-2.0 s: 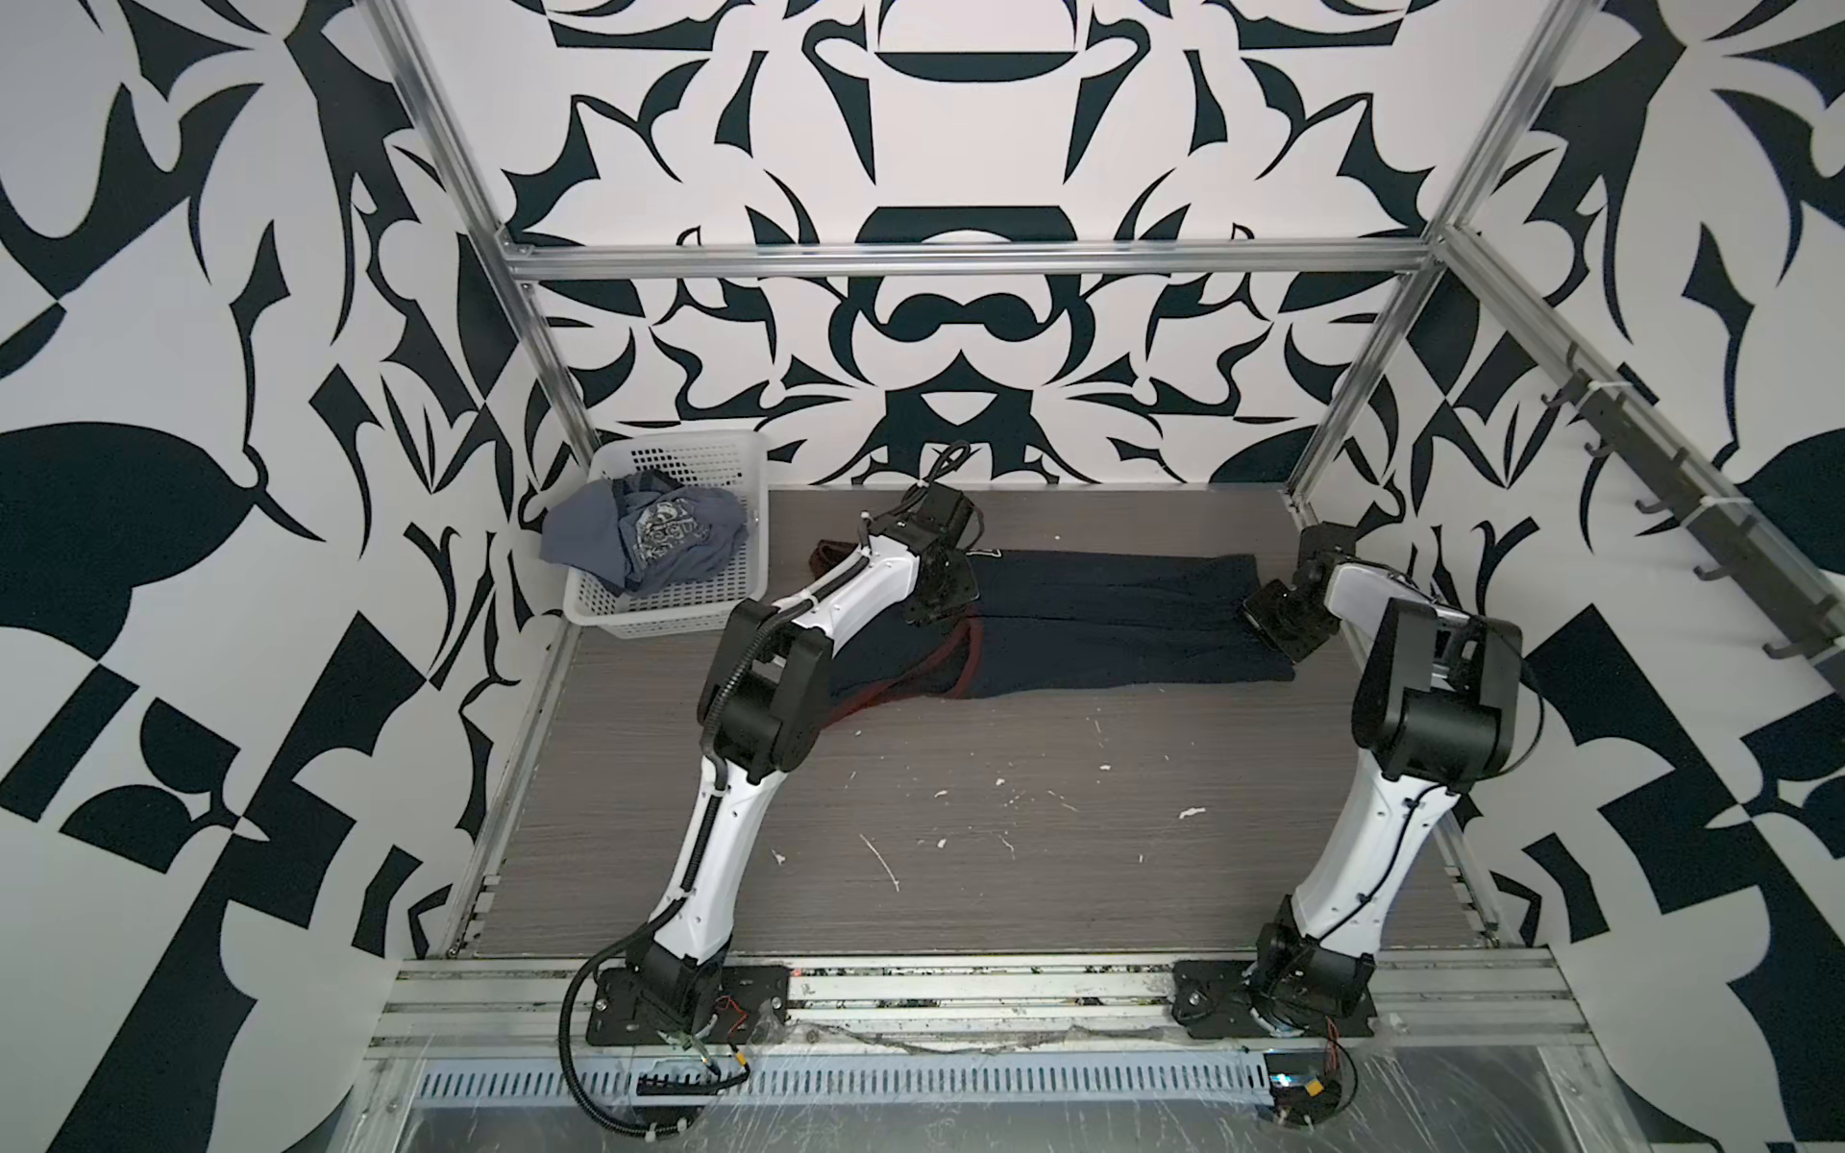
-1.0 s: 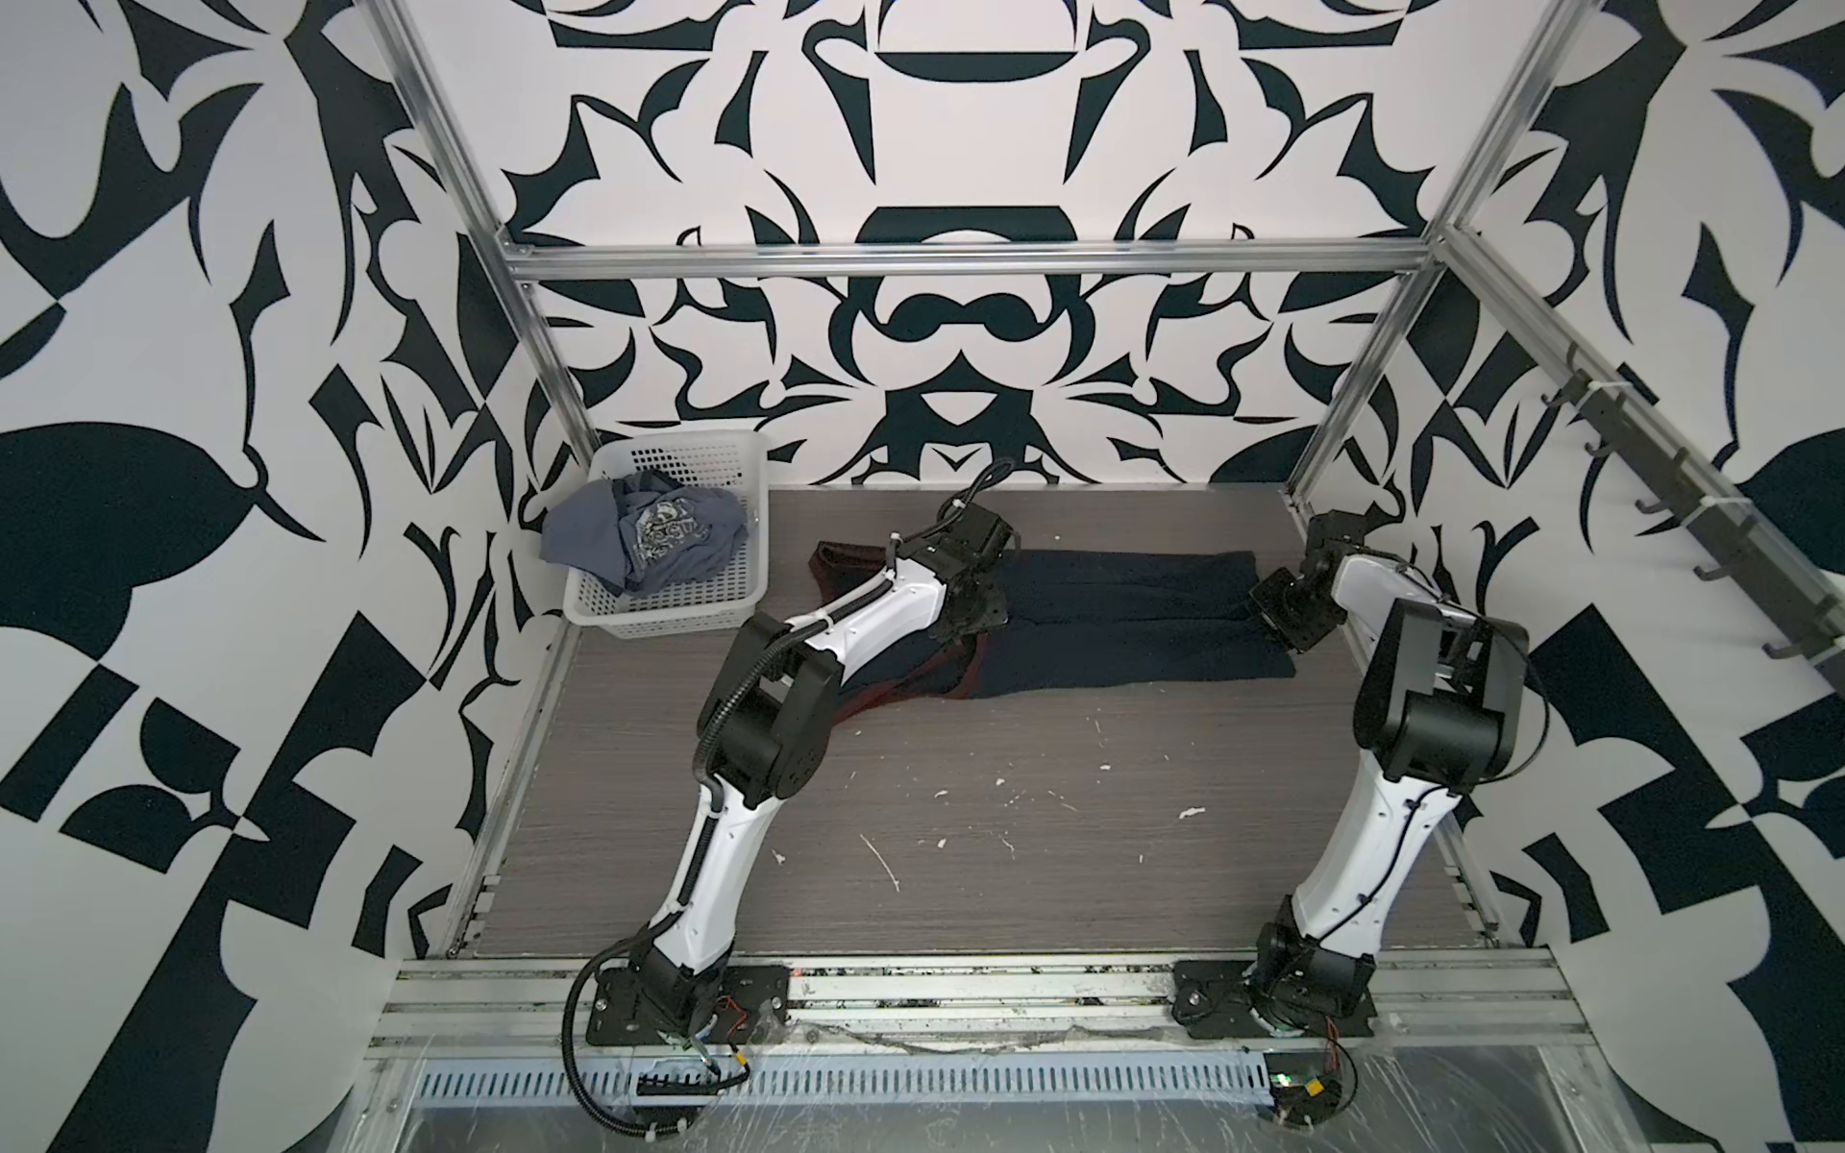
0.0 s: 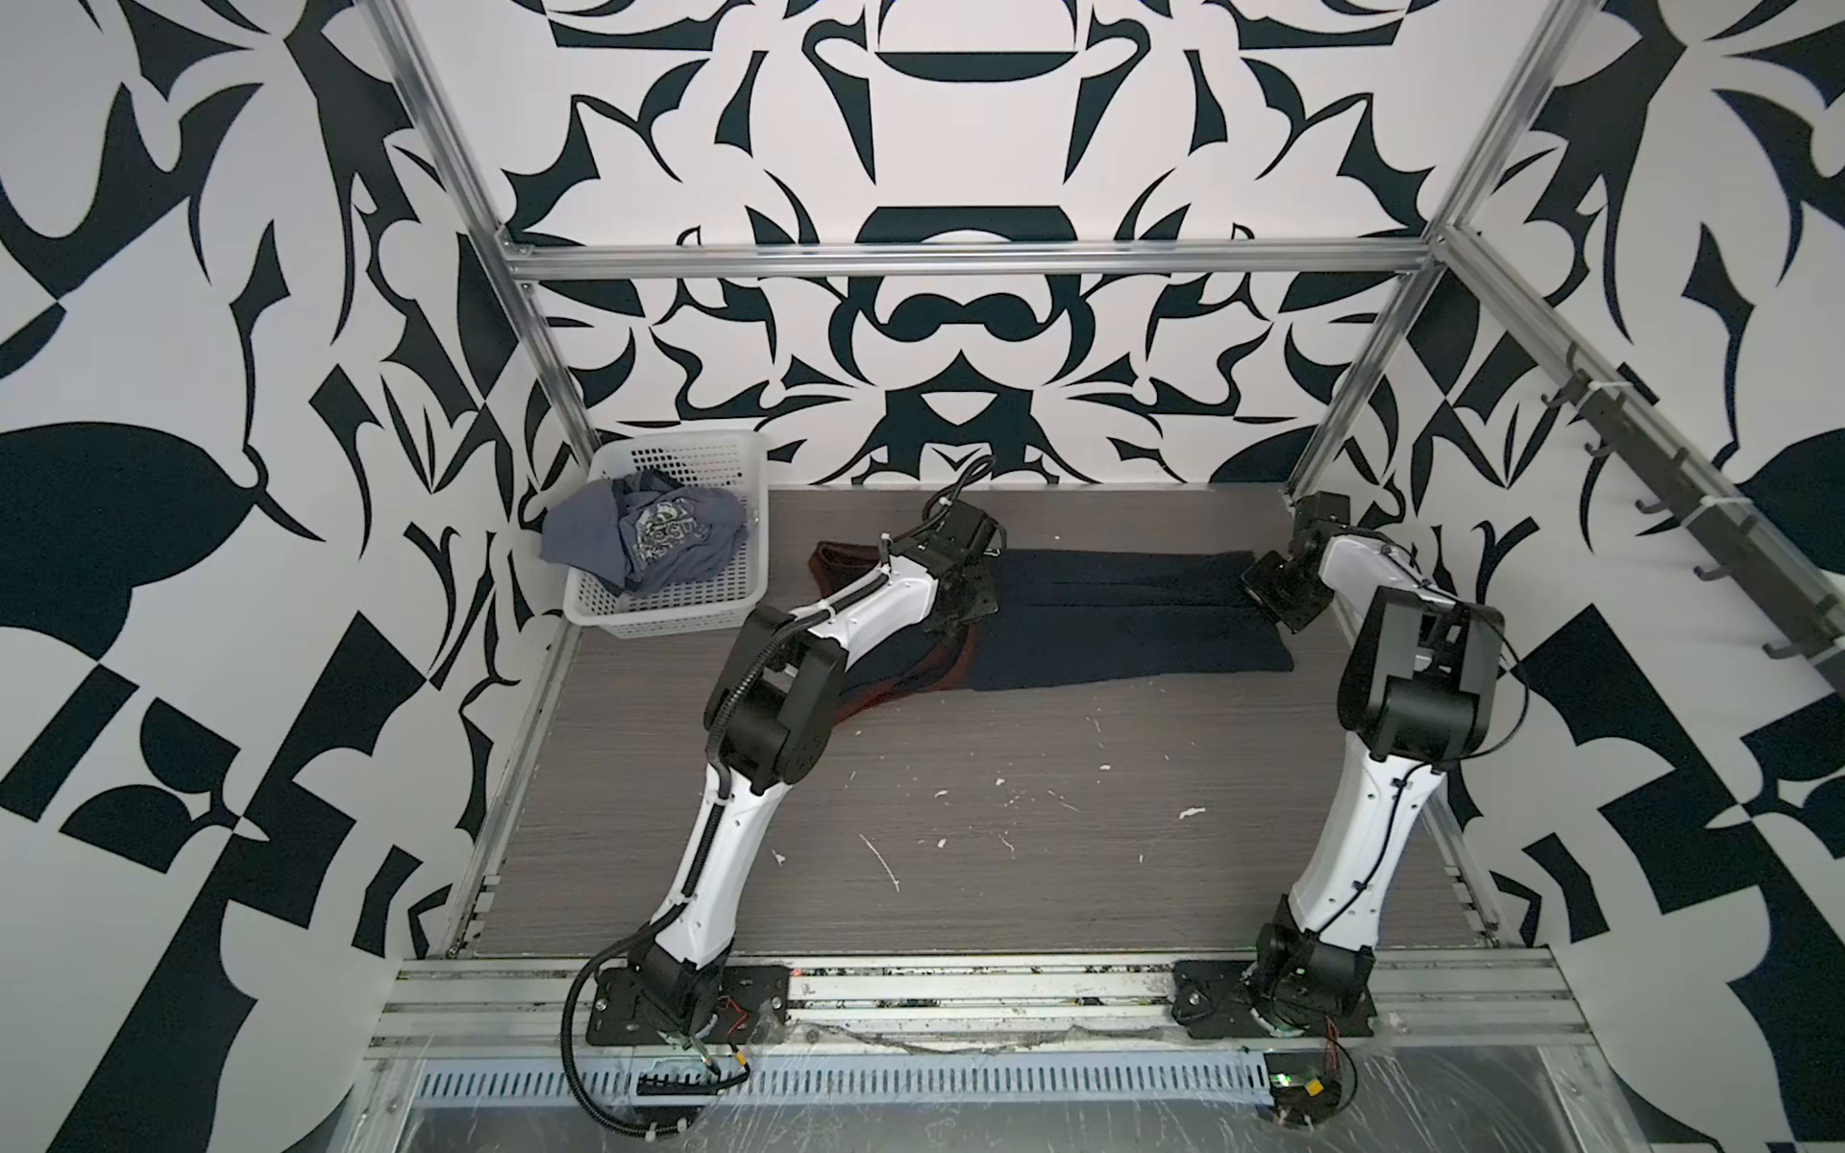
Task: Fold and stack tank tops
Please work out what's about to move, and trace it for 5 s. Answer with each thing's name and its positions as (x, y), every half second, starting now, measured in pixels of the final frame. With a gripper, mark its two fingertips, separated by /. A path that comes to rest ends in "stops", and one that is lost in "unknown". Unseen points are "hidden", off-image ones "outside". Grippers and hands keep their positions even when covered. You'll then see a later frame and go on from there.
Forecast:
navy tank top with red trim: (1041, 617) (1041, 617) (1041, 617) (1061, 640) (1067, 651) (1067, 649) (1067, 648) stops
left gripper: (966, 620)/(980, 611) (961, 603)/(975, 597) (995, 620)/(1009, 614) (1018, 640)/(1032, 634) (885, 709)/(911, 700) (865, 787)/(885, 787) (852, 753)/(866, 755) (820, 721)/(831, 726) (796, 706)/(807, 710) (782, 695)/(795, 695) (786, 689)/(800, 683)
right gripper: (1245, 585)/(1263, 608) (1243, 564)/(1260, 584) (1191, 585)/(1205, 602) (1237, 582)/(1251, 602) (1202, 582)/(1219, 602) (1176, 626)/(1191, 643) stops

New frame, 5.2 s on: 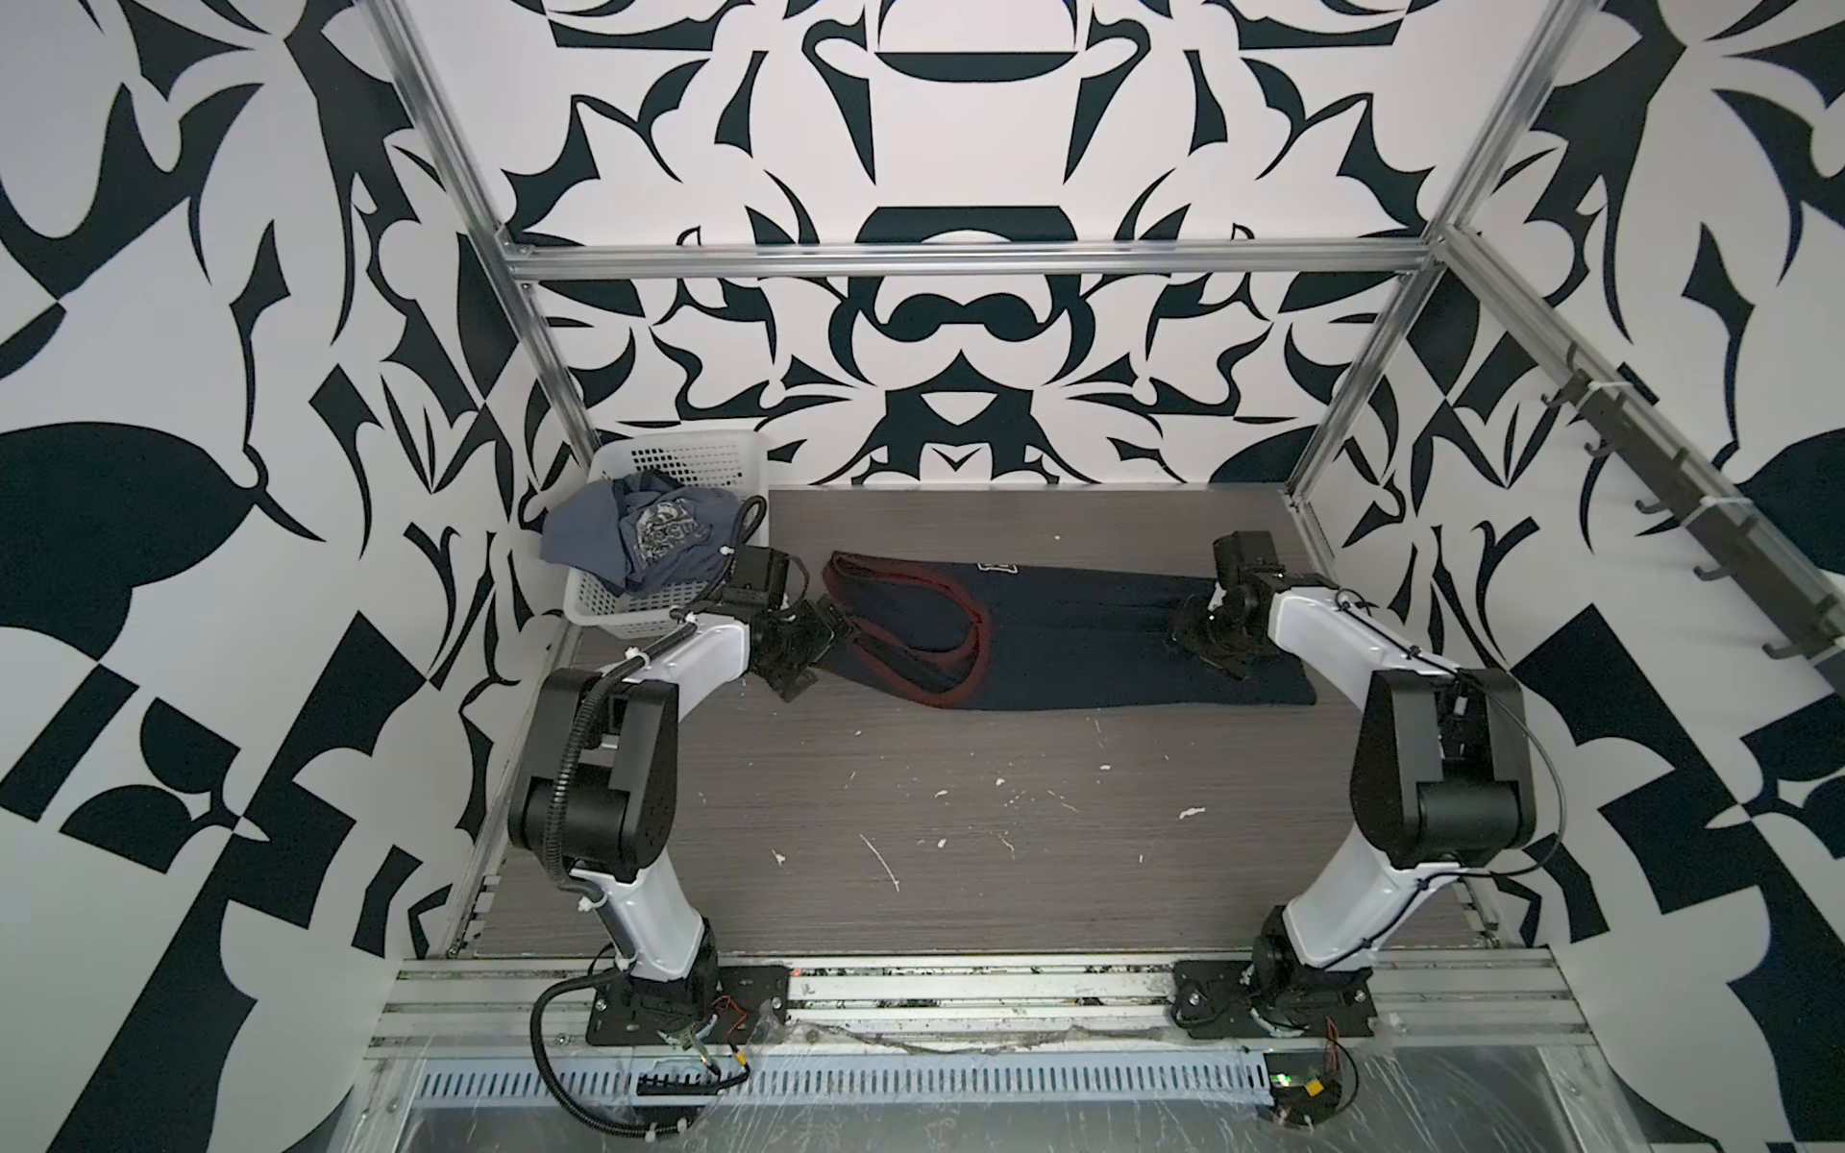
navy tank top with red trim: (1055, 637) (1055, 637) (1055, 637) (1054, 637) (1052, 637) (1054, 637) (1068, 638) (1071, 671) (1029, 706) (1003, 715) (1003, 715)
left gripper: (787, 686)/(801, 677) (794, 703)/(822, 677) (824, 698)/(855, 673) (837, 687)/(860, 669) (827, 688)/(846, 671) (876, 686)/(898, 667) (904, 675)/(924, 660) (895, 616)/(913, 606) (910, 575)/(927, 566) (921, 589)/(939, 581) (928, 626)/(949, 617)
right gripper: (1176, 631)/(1191, 649) (1172, 631)/(1187, 649) (1168, 624)/(1183, 642) (1162, 617)/(1177, 635) (1167, 620)/(1181, 638) (1168, 600)/(1182, 617) (1159, 589)/(1173, 607) (1143, 675)/(1158, 692) (1065, 759)/(1081, 776) (1040, 786)/(1057, 803) (1067, 790)/(1084, 807)

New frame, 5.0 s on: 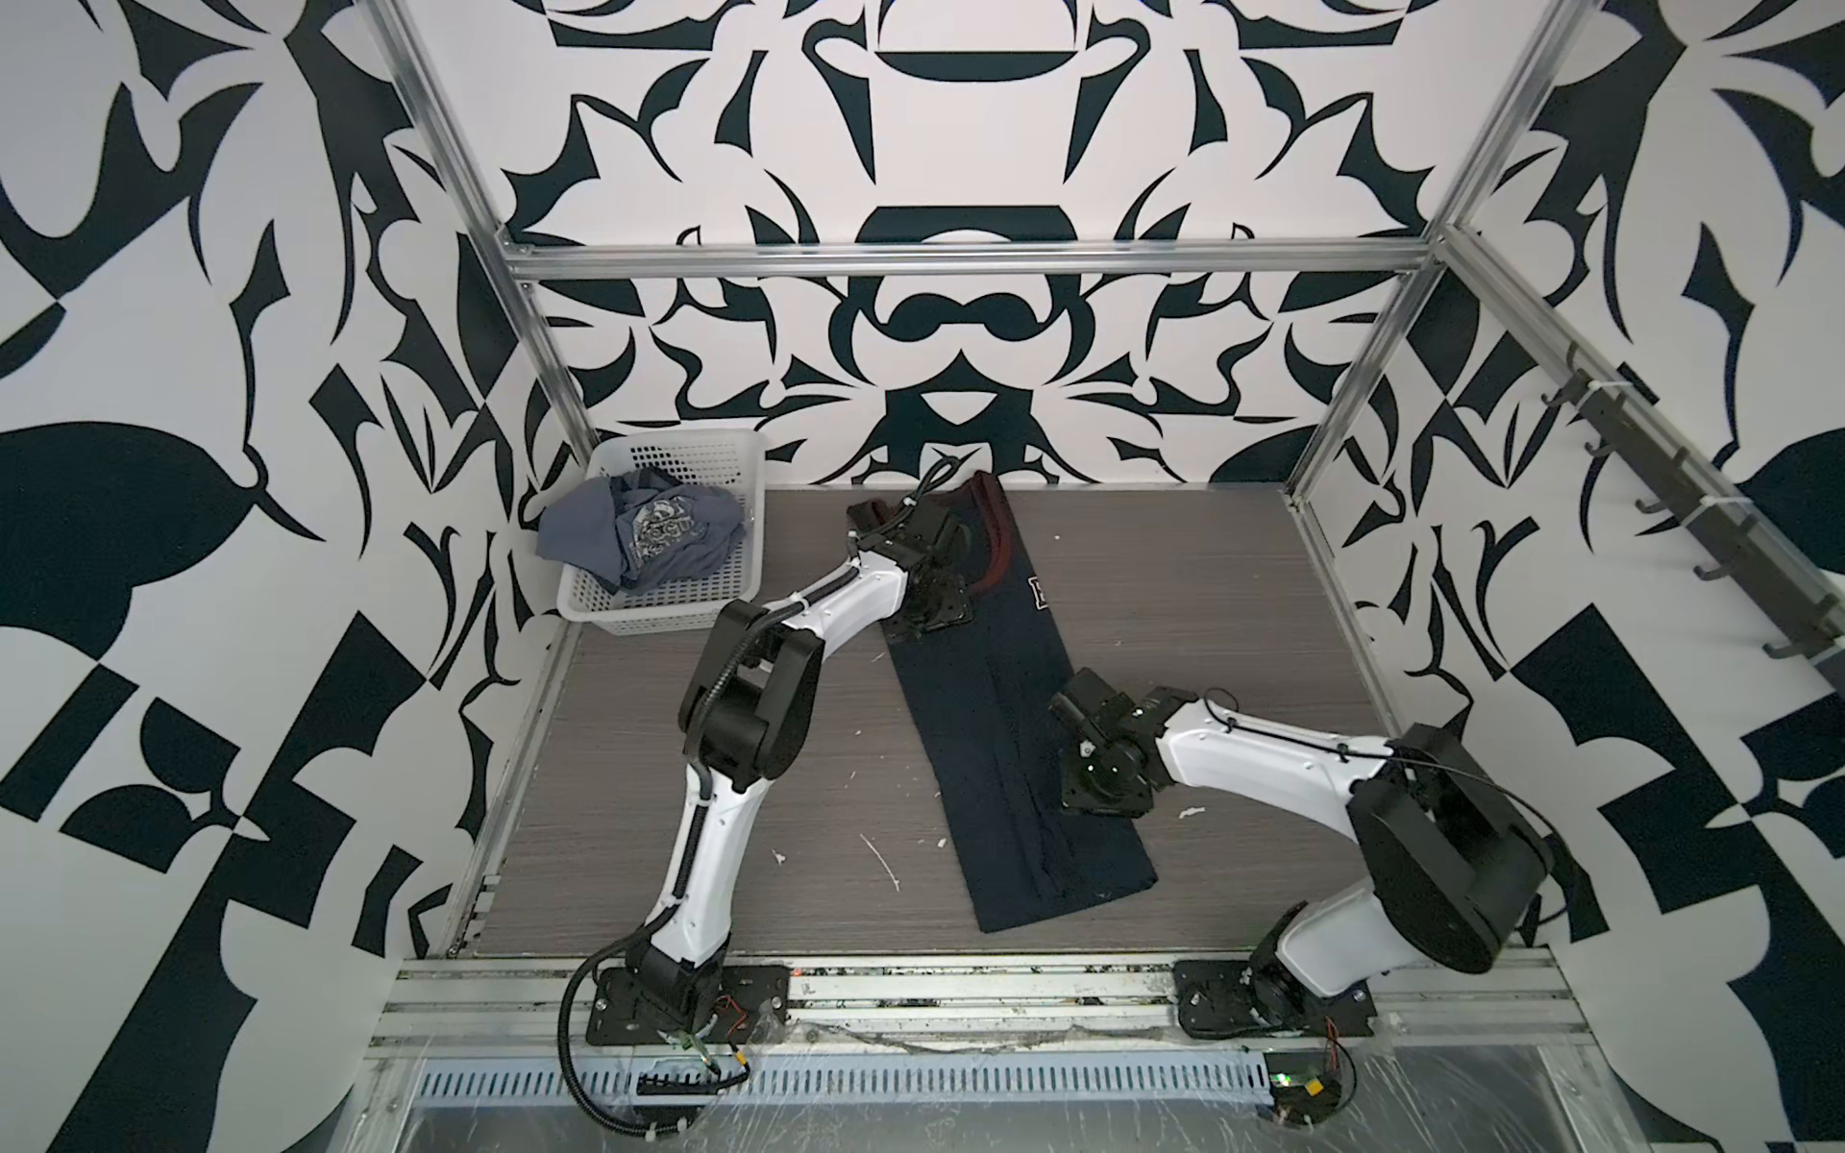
navy tank top with red trim: (1003, 715) (988, 712) (983, 706) (983, 706) (983, 706) (983, 695) (979, 659) (974, 624) (972, 602) stops
left gripper: (928, 626)/(949, 617) (928, 660)/(952, 648) (914, 732)/(943, 715) (896, 896)/(925, 873) (914, 911)/(931, 902) (937, 845)/(949, 839) (920, 757)/(932, 750) (904, 669)/(915, 661) (878, 613)/(895, 598) (891, 617)/(911, 602) (901, 598)/(918, 587)
right gripper: (1067, 790)/(1084, 807) (1064, 819)/(1079, 841) (1093, 845)/(1104, 873) (1087, 876)/(1101, 902) (1087, 885)/(1096, 899) (1090, 842)/(1098, 853) (1071, 745)/(1079, 757) (1052, 649)/(1061, 660) (1042, 578)/(1055, 595) (1024, 584)/(1040, 602) (1022, 576)/(1037, 590)

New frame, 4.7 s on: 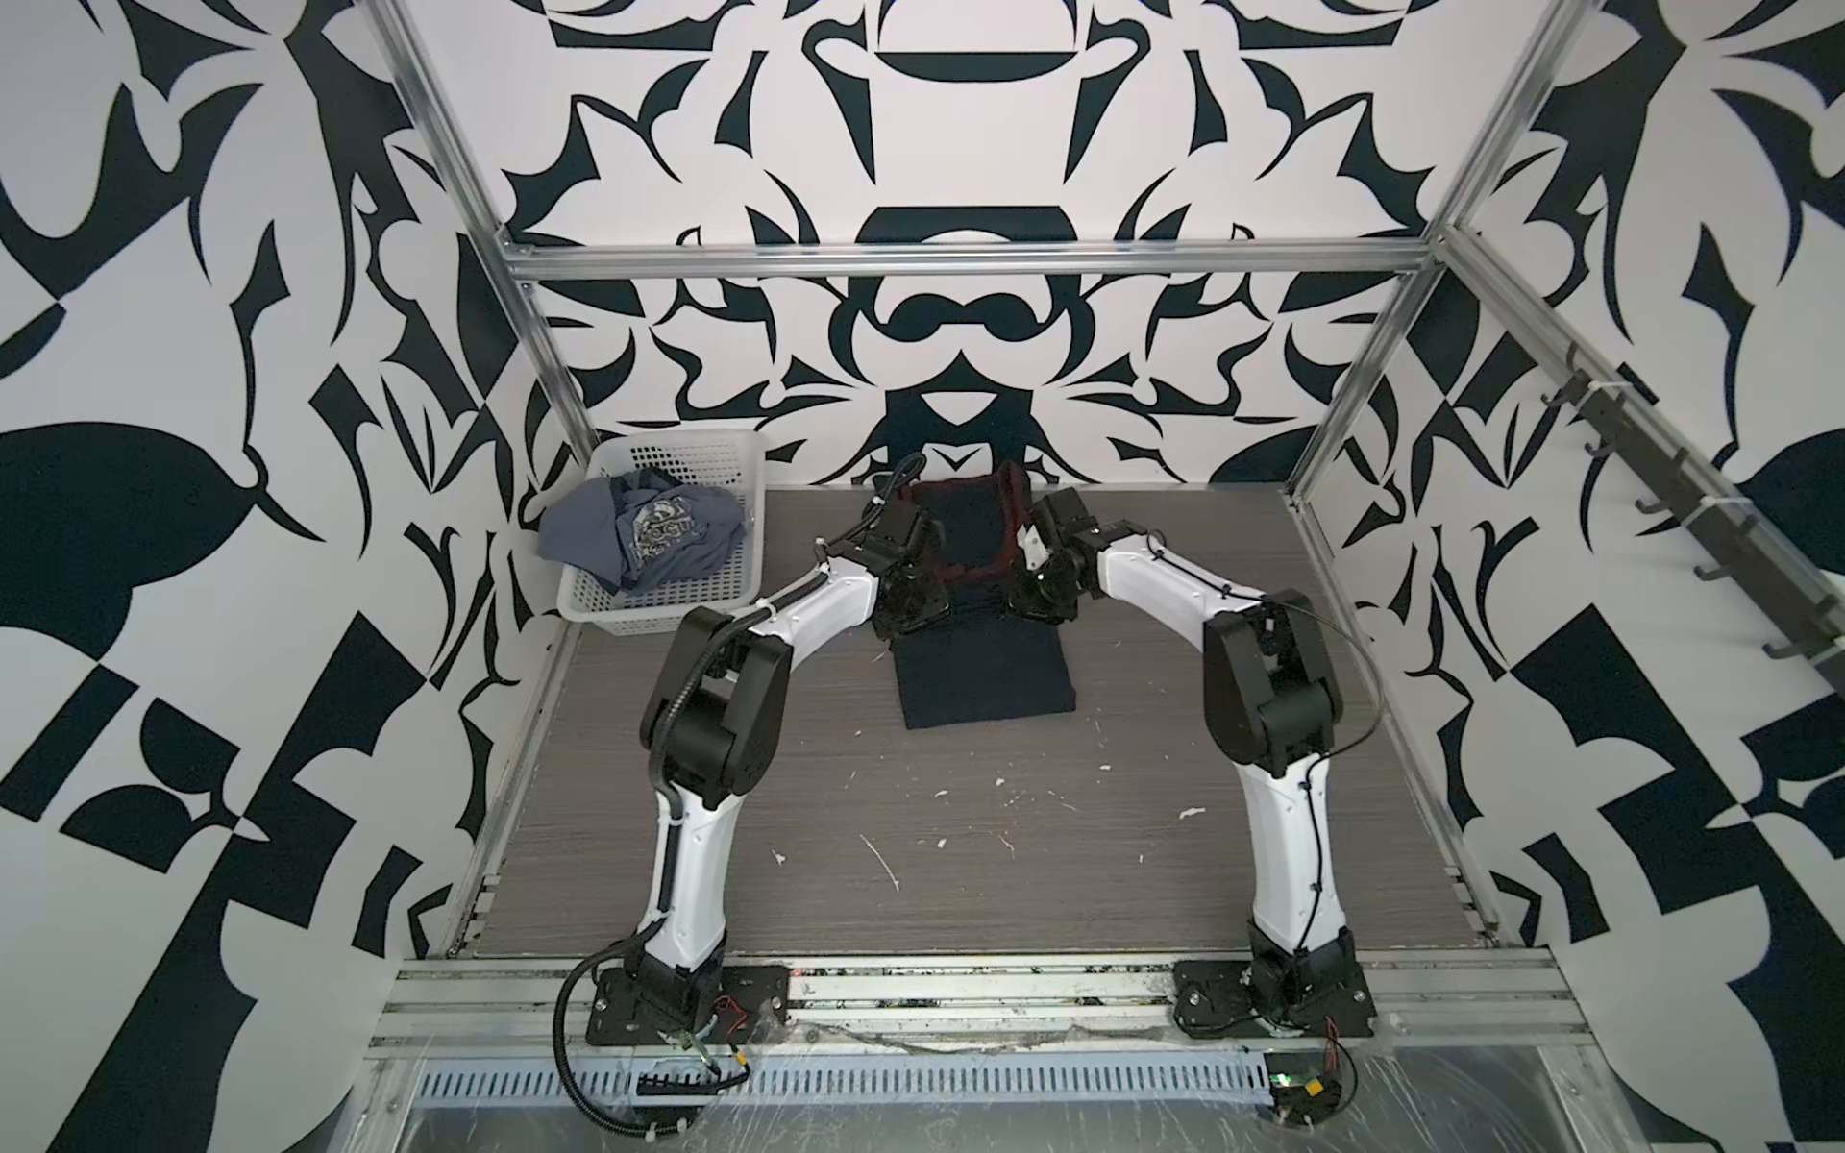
navy tank top with red trim: (972, 602) (974, 597) (974, 597) (972, 597) (969, 597) (992, 657) (1000, 677) (996, 646) (992, 614) (989, 601) (996, 600)
left gripper: (911, 623)/(928, 611) (894, 582)/(911, 571) (877, 652)/(903, 632) (897, 715)/(920, 695) (908, 715)/(920, 706) (922, 775)/(934, 767) (922, 758)/(934, 749) (904, 673)/(916, 664) (886, 588)/(897, 579) (866, 580)/(887, 560) (876, 605)/(901, 580)
right gripper: (1012, 597)/(1026, 611) (1029, 562)/(1044, 576) (1055, 605)/(1072, 627) (1052, 674)/(1067, 694) (1061, 686)/(1070, 698) (1084, 758)/(1093, 770) (1101, 749)/(1110, 761) (1074, 647)/(1084, 659) (1046, 545)/(1057, 557) (1036, 522)/(1050, 541) (1037, 552)/(1052, 567)

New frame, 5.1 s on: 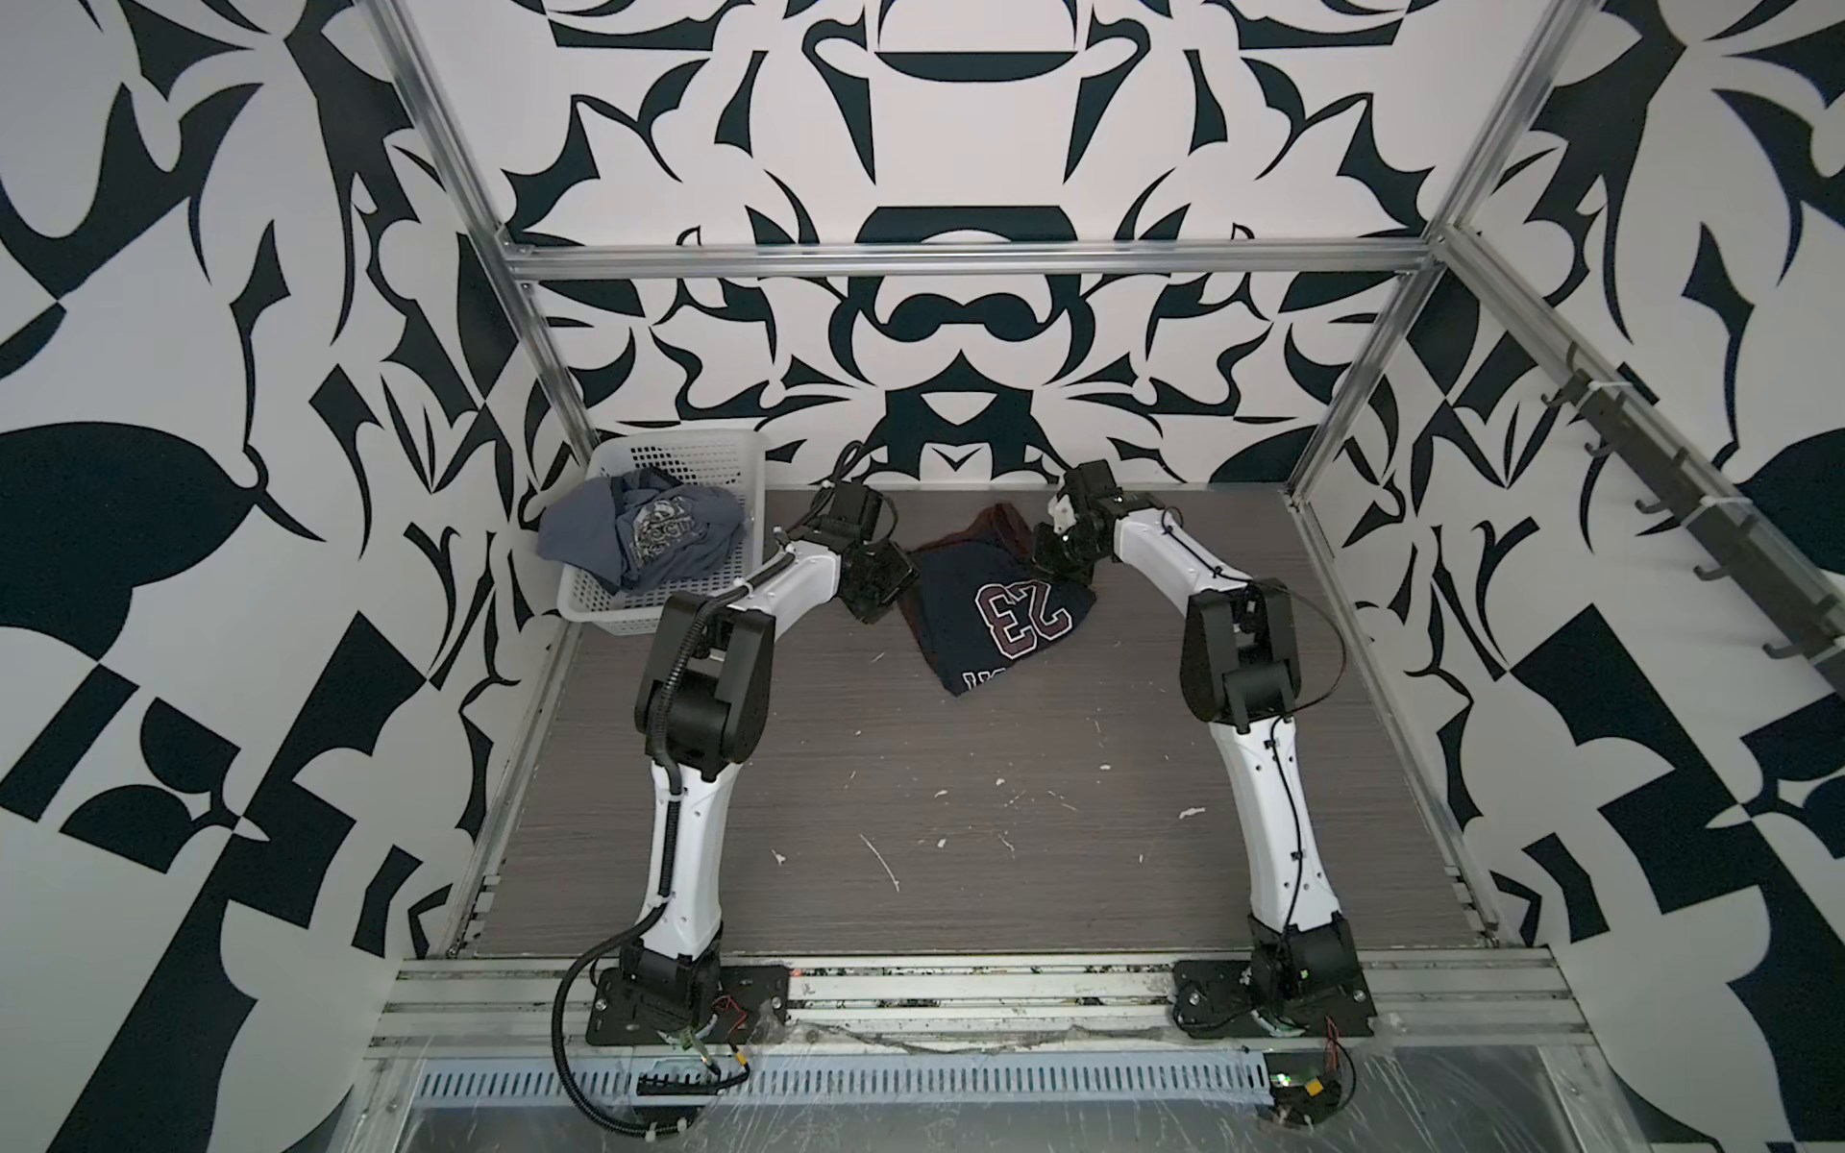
navy tank top with red trim: (997, 600) (983, 643) (972, 680) (971, 675) (969, 648) (978, 636) (982, 613) stops
left gripper: (879, 611)/(905, 585) (912, 611)/(927, 600) (928, 610)/(942, 601) (921, 612)/(936, 604) (901, 590)/(915, 581) (894, 585)/(906, 576) (896, 567)/(908, 558) (890, 552)/(903, 542) stops
right gripper: (1038, 559)/(1052, 574) (1046, 619)/(1057, 630) (1043, 647)/(1055, 658) (1040, 632)/(1051, 644) (1038, 590)/(1047, 605) (1042, 571)/(1051, 585) (1046, 545)/(1055, 559) (1045, 532)/(1055, 545) stops

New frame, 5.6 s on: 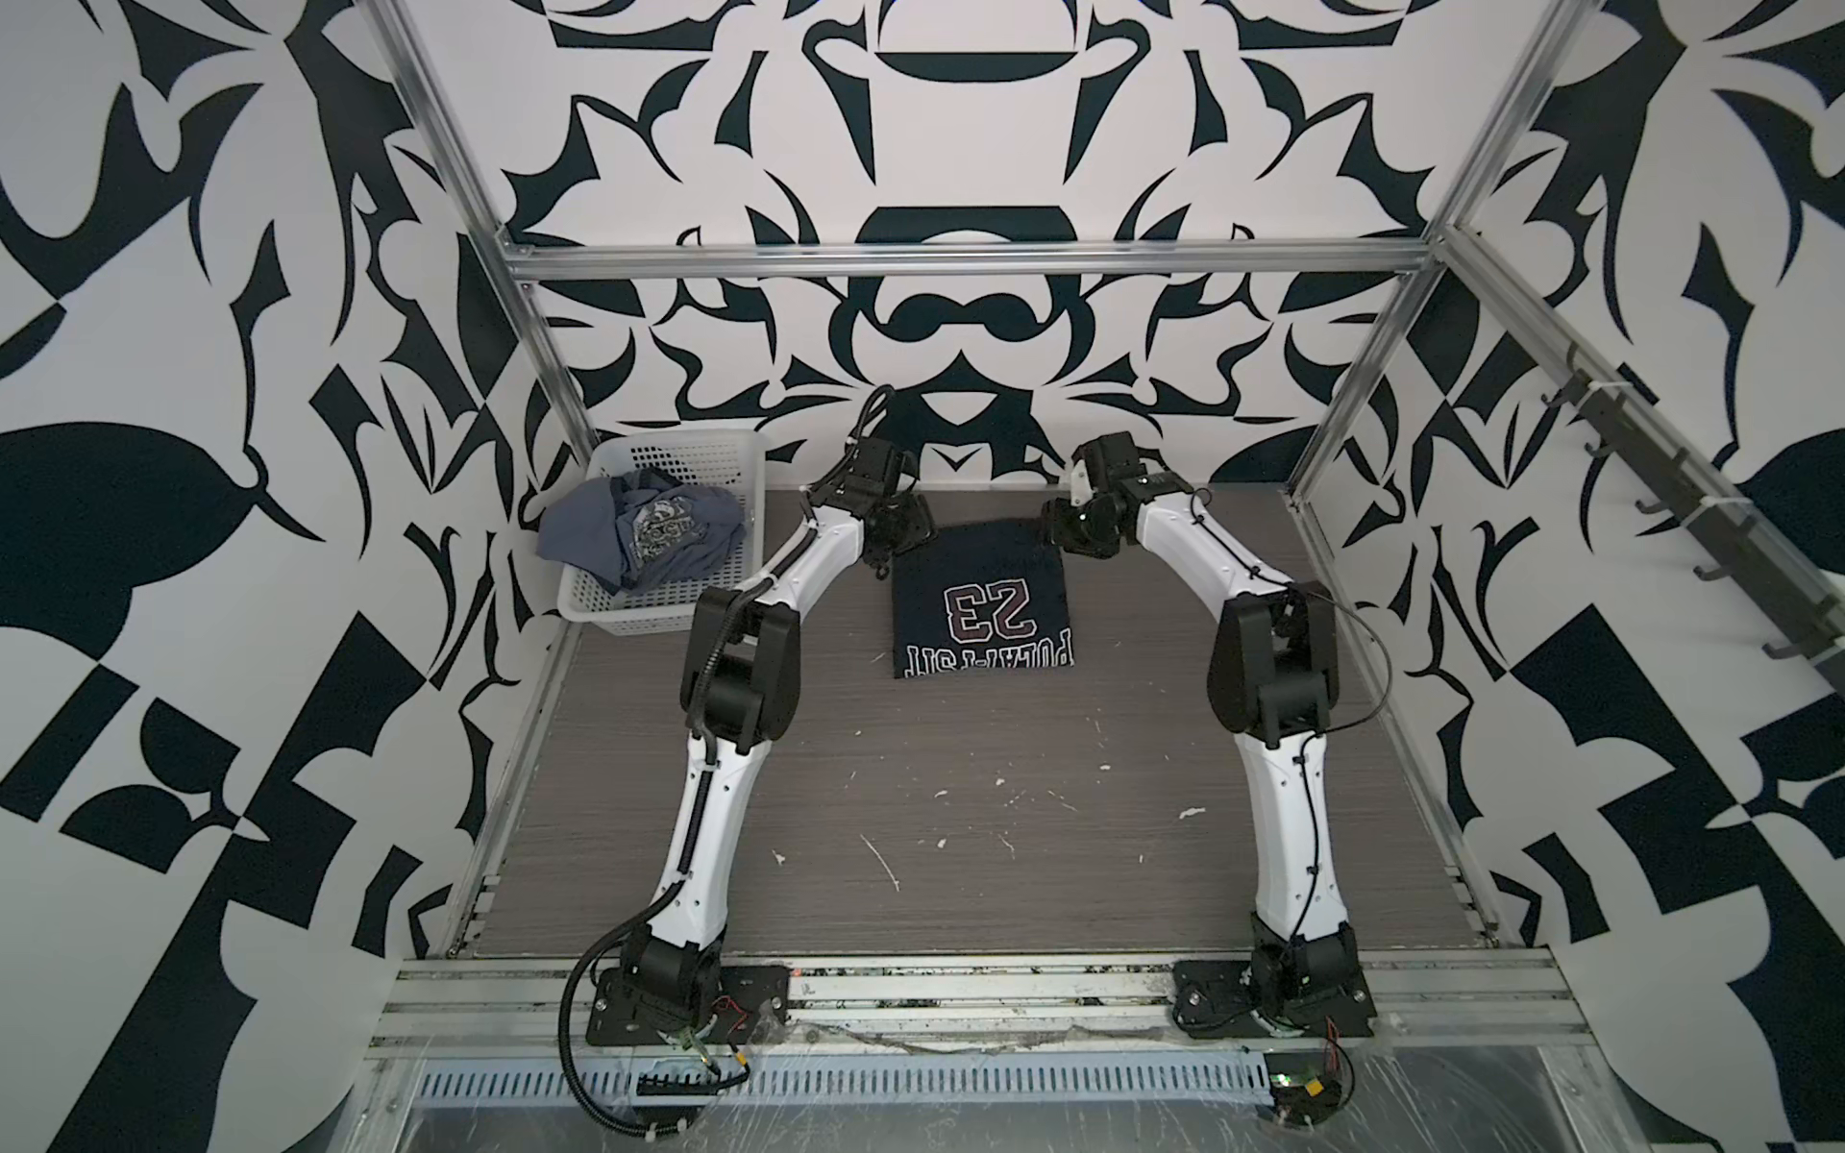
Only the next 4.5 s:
navy tank top with red trim: (980, 600) (980, 600) (980, 600) (980, 600) (982, 599) (985, 598) (988, 597) (1044, 594) (1113, 591) (1182, 588)
left gripper: (905, 548)/(922, 536) (896, 564)/(911, 553) (889, 577)/(906, 563) (881, 579)/(901, 563) (868, 588)/(891, 569) (853, 598)/(880, 578) (839, 609)/(870, 586) (783, 588)/(813, 567) (717, 559)/(744, 540) (651, 530)/(675, 513)
right gripper: (1044, 525)/(1058, 542) (1041, 551)/(1056, 566) (1050, 556)/(1062, 575) (1055, 575)/(1068, 593) (1057, 582)/(1071, 599) (1060, 586)/(1073, 602) (1063, 590)/(1075, 605) (1098, 578)/(1112, 590) (1142, 561)/(1157, 572) (1185, 545)/(1202, 553)

